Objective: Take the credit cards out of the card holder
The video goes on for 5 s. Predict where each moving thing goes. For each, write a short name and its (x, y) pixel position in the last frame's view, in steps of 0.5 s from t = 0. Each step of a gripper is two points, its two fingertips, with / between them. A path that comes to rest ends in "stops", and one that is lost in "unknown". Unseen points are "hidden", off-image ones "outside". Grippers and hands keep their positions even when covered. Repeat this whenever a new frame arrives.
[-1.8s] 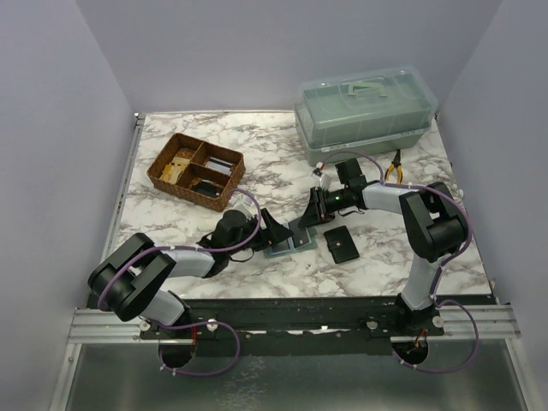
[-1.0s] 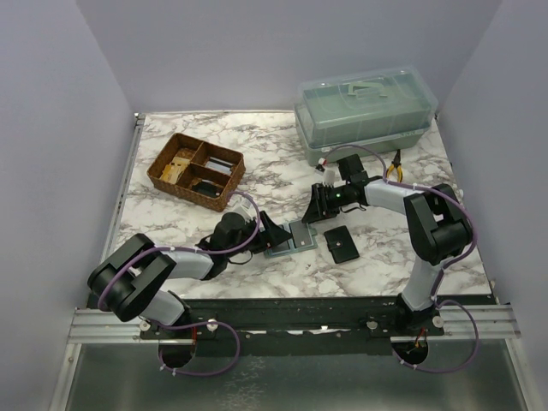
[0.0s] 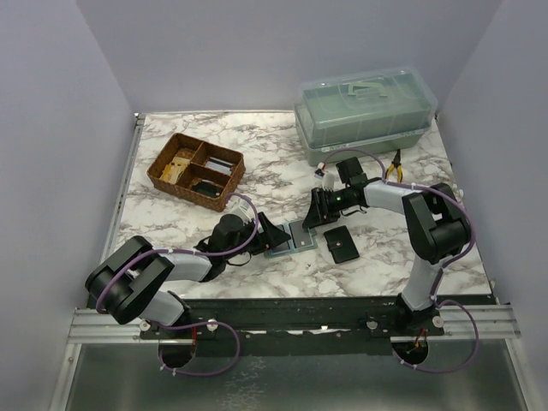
robot's left gripper: (277, 241)/(290, 237) (277, 241)/(290, 237) (277, 241)/(290, 237) (277, 242)/(290, 237) (278, 241)/(290, 236) (281, 239)/(294, 232) (285, 235)/(298, 227) (282, 225)/(296, 215) stops
robot's right gripper: (303, 226)/(309, 226) (302, 228)/(307, 228) (301, 228)/(303, 229) (300, 230)/(301, 231) (299, 232)/(300, 234) stops

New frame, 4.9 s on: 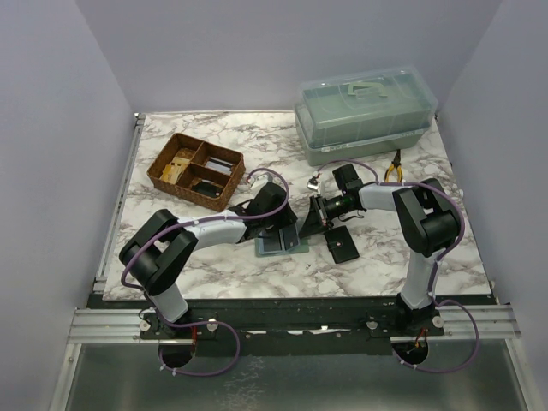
green card holder: (282, 240) (280, 241) (278, 241) (277, 242) (277, 242) (276, 243) (275, 244) stops
black credit card: (290, 235) (289, 236) (288, 237) (288, 239) (289, 240) (288, 241) (287, 242) (285, 243) stops
robot's left gripper: (284, 222)/(295, 218) (283, 222)/(291, 219) (283, 222)/(291, 219) (282, 224)/(289, 221) (281, 226)/(288, 223) (279, 223)/(287, 220) (274, 232)/(283, 229) (273, 236)/(284, 231) (257, 244)/(277, 236) (258, 242)/(276, 240) (265, 248)/(285, 254)
robot's right gripper: (299, 236)/(299, 236) (297, 232)/(300, 232) (296, 230)/(299, 231) (292, 226)/(295, 227) (291, 228)/(295, 228) (292, 228)/(297, 227) (291, 229)/(295, 229) (288, 230)/(292, 230) (288, 231)/(292, 232) stops

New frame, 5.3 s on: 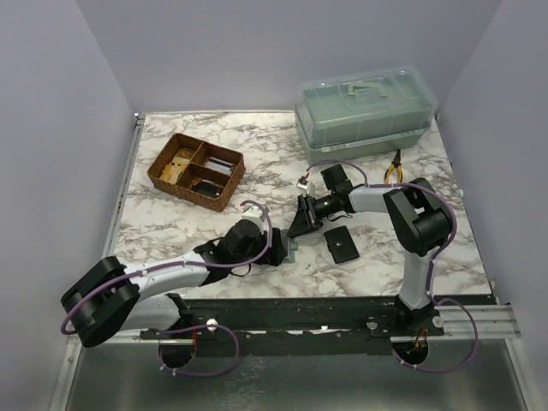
robot's left gripper: (264, 247)/(286, 252) (268, 243)/(294, 248) (270, 244)/(289, 248) (270, 245)/(281, 247) (267, 246)/(277, 247) (249, 244)/(275, 245) (252, 251)/(274, 253) (254, 249)/(272, 251) stops
robot's right gripper: (287, 235)/(290, 236) (287, 235)/(289, 236) (287, 235)/(289, 236) (286, 232)/(289, 234) (283, 232)/(285, 233) (282, 236)/(285, 237) (280, 240)/(283, 241) (280, 241)/(284, 243) (277, 244)/(282, 246) (280, 247)/(285, 250) (279, 248)/(284, 250)

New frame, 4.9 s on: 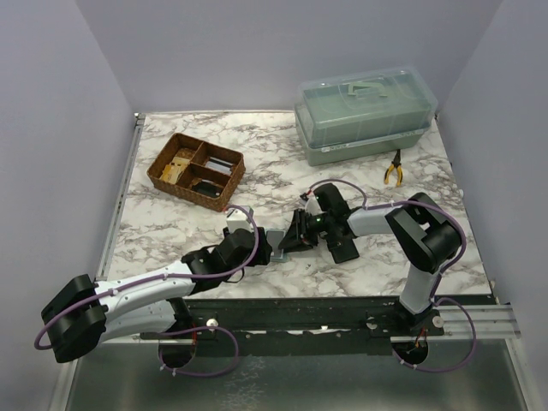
robot's left gripper: (253, 247)/(271, 248) (257, 250)/(275, 252) (258, 249)/(280, 254) (258, 244)/(283, 249) (259, 247)/(278, 250) (258, 245)/(276, 248) (256, 245)/(274, 248) (252, 248)/(270, 250) (250, 247)/(267, 248) (251, 246)/(273, 248) (253, 244)/(276, 247)
robot's right gripper: (279, 247)/(284, 250) (278, 245)/(281, 246) (277, 245)/(280, 247) (275, 246)/(278, 248) (275, 246)/(279, 248) (278, 239)/(282, 242) (279, 230)/(282, 232) (274, 231)/(278, 233) stops

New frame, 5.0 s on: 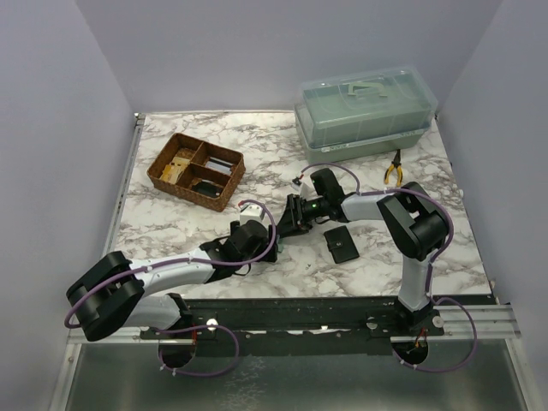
green card holder: (258, 245) (258, 245) (258, 245) (258, 245) (258, 245) (257, 245) (262, 247) (271, 248) (272, 247) stops
black credit card: hidden hidden hidden hidden hidden (266, 245) (271, 246) (277, 247) stops
robot's left gripper: (253, 244)/(276, 247) (255, 246)/(277, 248) (256, 246)/(276, 248) (256, 246)/(276, 248) (256, 246)/(276, 248) (253, 248)/(274, 248) (255, 236)/(270, 233) (260, 241)/(267, 239) (264, 245)/(267, 243) (268, 245)/(270, 244) (272, 246)/(273, 246)
robot's right gripper: (274, 233)/(280, 236) (273, 234)/(280, 237) (274, 234)/(281, 238) (271, 237)/(276, 239) (272, 239)/(274, 240) (271, 239)/(271, 239) (277, 238)/(277, 238) (282, 240)/(282, 240) stops

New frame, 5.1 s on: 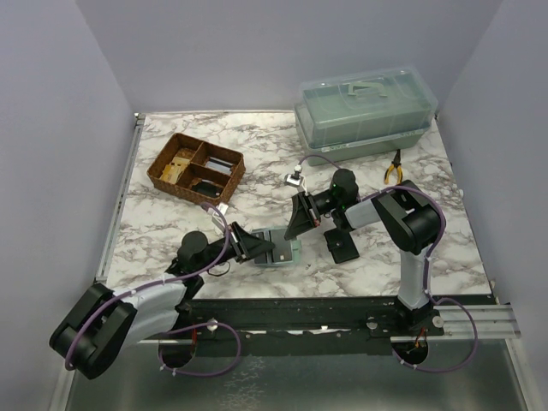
green card holder: (276, 247) (277, 247) (276, 247) (274, 246) (276, 245) (278, 244) (279, 244) (279, 244) (280, 245) (286, 243) (290, 241)
black credit card: (282, 246) (283, 246) (283, 244) (276, 245) (277, 244) (279, 243) (280, 242) (280, 243) (275, 243) (264, 234) (257, 219)
robot's left gripper: (273, 245)/(274, 244) (277, 243)/(277, 243) (277, 241)/(277, 241) (269, 240)/(269, 240) (263, 238)/(263, 237) (265, 238)/(268, 236) (269, 238)/(271, 236) (277, 238)/(277, 238) (269, 237)/(269, 237) (259, 231)/(259, 231) (247, 210)/(247, 210)

